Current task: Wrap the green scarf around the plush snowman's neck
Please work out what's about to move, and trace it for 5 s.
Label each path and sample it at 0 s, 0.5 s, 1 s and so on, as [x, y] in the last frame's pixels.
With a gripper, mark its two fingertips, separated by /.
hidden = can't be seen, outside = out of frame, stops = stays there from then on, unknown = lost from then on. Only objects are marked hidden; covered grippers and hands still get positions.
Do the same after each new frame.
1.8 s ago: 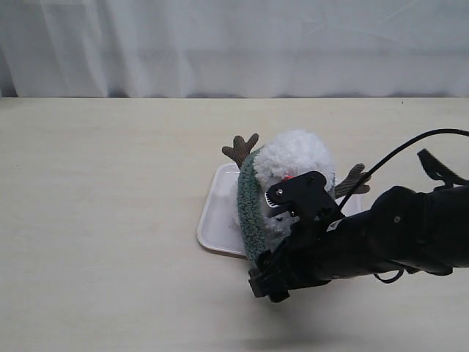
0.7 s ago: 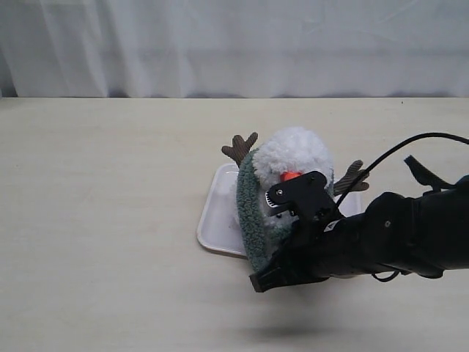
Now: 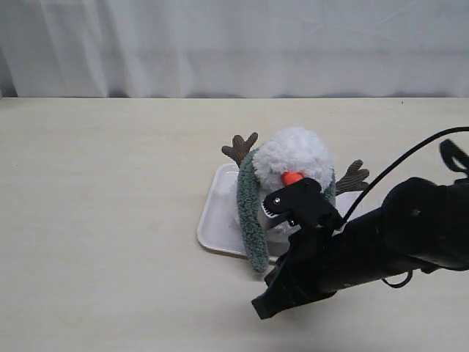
robot's right gripper: [270, 286]/[273, 284] [279, 187]/[281, 185] [295, 147]/[298, 145] [408, 60]/[412, 58] outside stops

